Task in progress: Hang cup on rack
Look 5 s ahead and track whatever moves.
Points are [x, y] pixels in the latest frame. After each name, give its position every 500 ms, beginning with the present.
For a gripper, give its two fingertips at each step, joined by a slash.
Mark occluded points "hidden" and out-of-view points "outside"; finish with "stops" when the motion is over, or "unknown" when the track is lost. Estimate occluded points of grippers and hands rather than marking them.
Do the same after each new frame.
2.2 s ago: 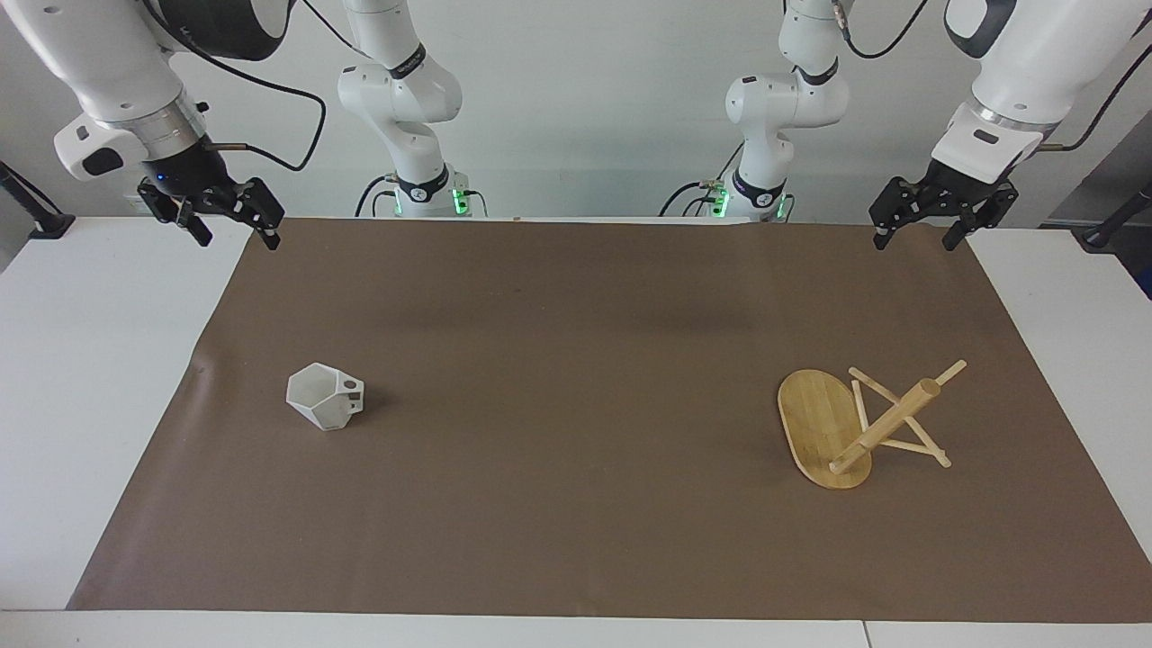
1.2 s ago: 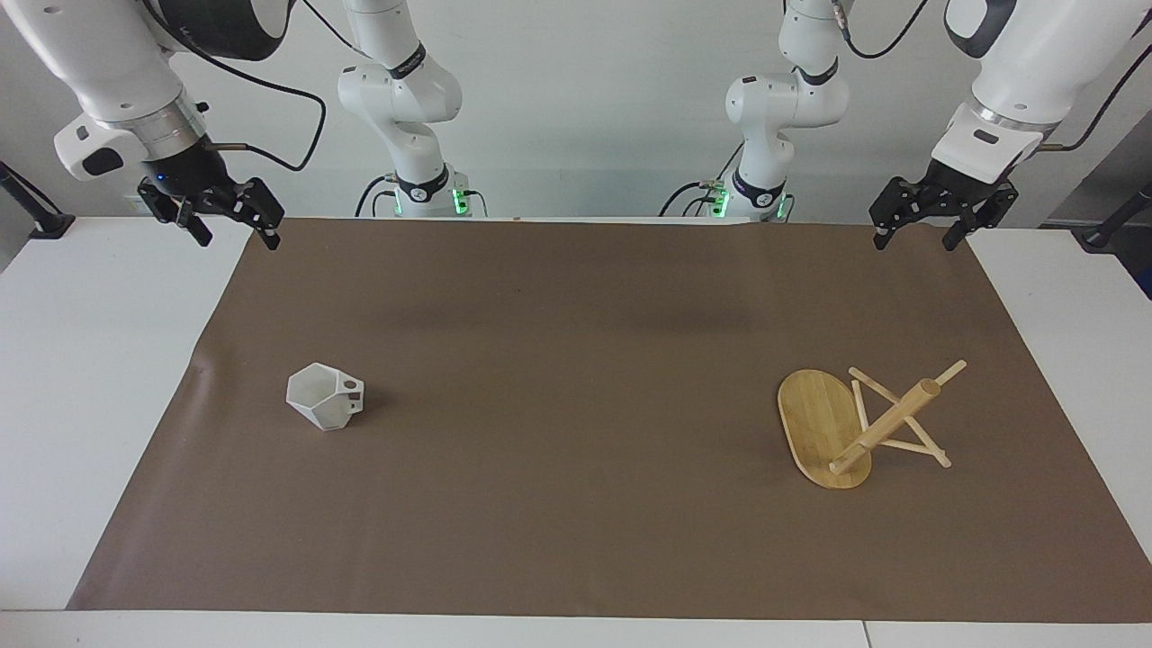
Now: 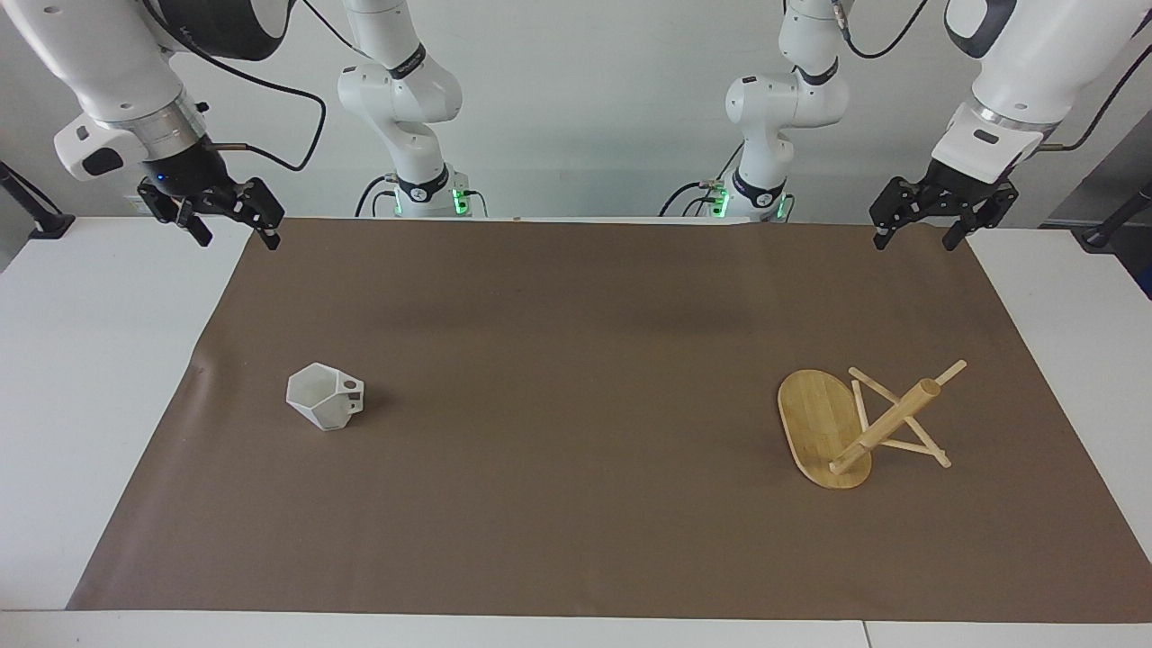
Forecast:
robot's right gripper: [210, 242]/[273, 245] [210, 242]/[273, 245] [207, 245]/[270, 248] [200, 281]/[261, 286] [222, 336]/[279, 342] [233, 371]/[288, 377] [242, 383]/[297, 388] [251, 390]/[304, 396] [259, 396]/[311, 401] stops

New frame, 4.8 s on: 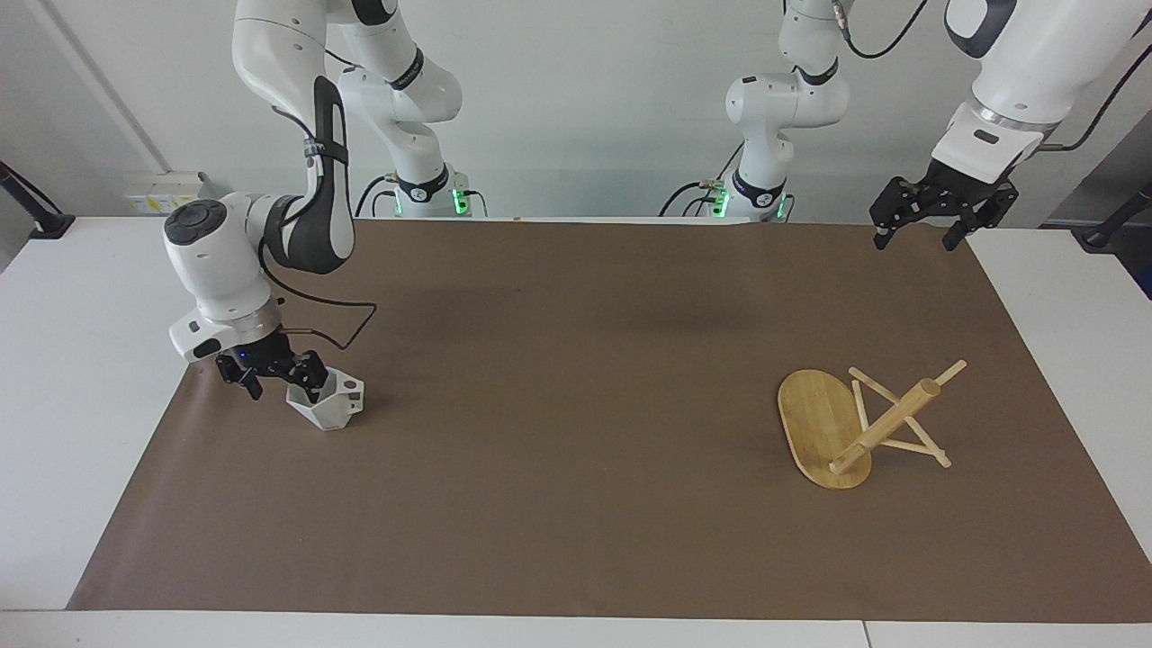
white hexagonal cup: [324, 396] [324, 396] [326, 398] [324, 401] [331, 400] [369, 382] [432, 337] [516, 271] [580, 261] [636, 269] [684, 269]
robot's left gripper: [883, 244]/[948, 243] [883, 244]/[948, 243] [883, 243]/[948, 243] [883, 243]/[948, 243] [883, 243]/[948, 243] [883, 243]/[948, 243] [878, 238]/[941, 237] [848, 225]/[898, 212] [808, 218]/[830, 189] [804, 248]/[795, 210] [789, 282]/[770, 240]
robot's right gripper: [261, 397]/[314, 400] [273, 401]/[310, 402] [288, 403]/[302, 403] [295, 403]/[299, 404] [298, 402]/[300, 402] [344, 389]/[347, 389] [400, 343]/[403, 342] [480, 283]/[483, 281] [544, 274]/[546, 272] [595, 282]/[597, 280] [653, 284]/[655, 283]

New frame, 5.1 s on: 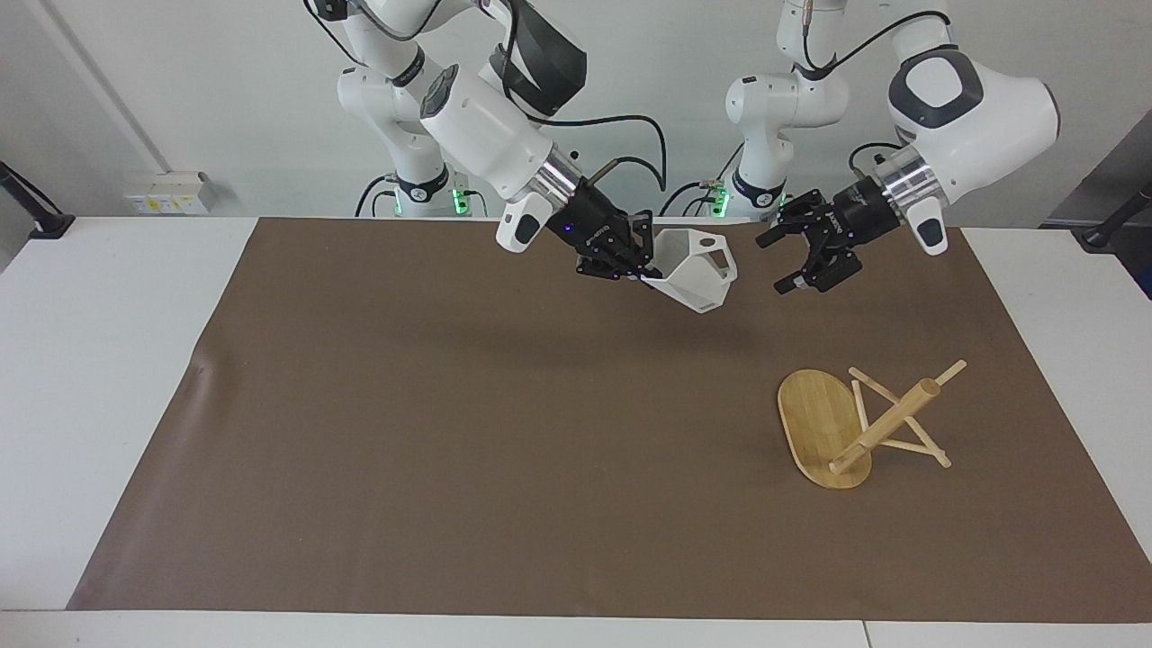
white hexagonal cup: [691, 268] [711, 262] [715, 261] [715, 261] [715, 262] [717, 264] [728, 276] [749, 300] [774, 335] [782, 353] [788, 369]
robot's left gripper: [779, 289]/[761, 246] [753, 305]/[734, 261] [739, 307]/[720, 263] [736, 310]/[717, 266] [727, 309]/[714, 276] [729, 309]/[717, 277] [747, 316]/[730, 282] [767, 329]/[744, 294] [798, 351]/[766, 320] [803, 362]/[767, 336] [807, 377]/[770, 353]
robot's right gripper: [656, 283]/[659, 282] [678, 277]/[681, 275] [680, 276]/[682, 275] [679, 277]/[682, 276] [678, 279]/[681, 277] [680, 277]/[683, 276] [670, 282]/[692, 269] [657, 284]/[699, 260] [645, 289]/[695, 261] [555, 305]/[609, 280] [427, 313]/[485, 286]

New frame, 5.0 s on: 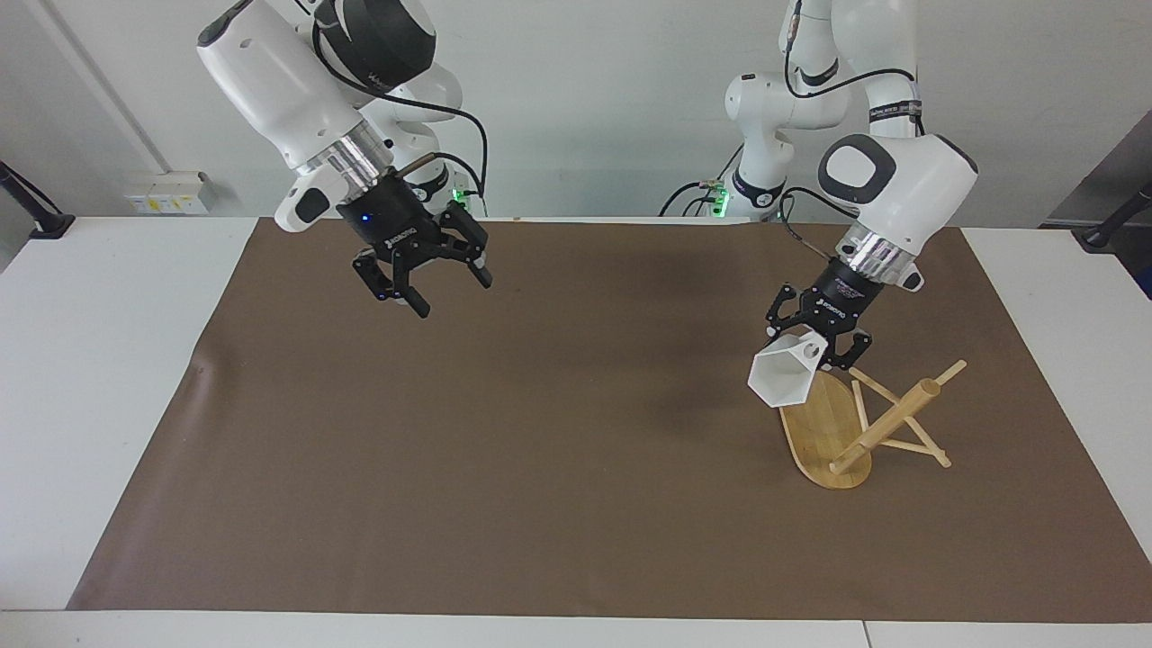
white hexagonal cup: [788, 369] [806, 379] [821, 391] [834, 397] [842, 402] [848, 404] [855, 407] [858, 410] stops
robot's left gripper: [807, 377]/[770, 353] [826, 385]/[787, 363] [834, 397]/[793, 376] [852, 401]/[810, 382] [856, 407]/[813, 388] [859, 407]/[816, 389] [864, 408]/[821, 392] [865, 410]/[823, 395] [880, 409]/[822, 389] [873, 404]/[816, 380] [897, 385]/[840, 356]
robot's right gripper: [427, 313]/[485, 286] [350, 326]/[413, 308] [275, 315]/[340, 303] [270, 289]/[332, 285] [276, 265]/[336, 262] [277, 239]/[338, 237] [270, 234]/[332, 232] [267, 232]/[329, 230] [259, 236]/[322, 234] stops

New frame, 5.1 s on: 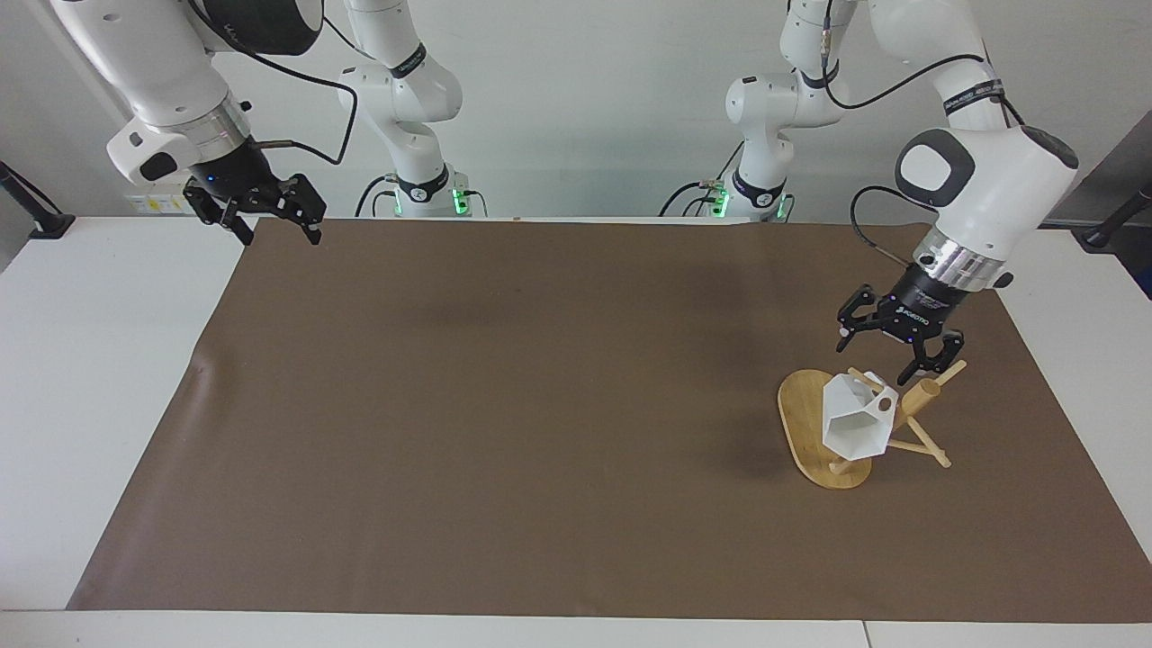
robot's left gripper: [901, 380]/[844, 350] [905, 341]/[854, 304] [903, 314]/[877, 273] [889, 306]/[906, 277] [884, 284]/[931, 269] [887, 231]/[949, 225] [881, 222]/[947, 222] [886, 227]/[951, 224] [881, 236]/[943, 234] [871, 235]/[933, 235] [868, 228]/[930, 230]
robot's right gripper: [251, 241]/[314, 240] [234, 249]/[298, 249] [232, 251]/[297, 251] [234, 251]/[298, 251] [236, 251]/[301, 251] [228, 257]/[294, 257] [201, 261]/[270, 263] [205, 262]/[273, 263] [209, 262]/[277, 262] [214, 259]/[281, 259] [215, 249]/[281, 250]

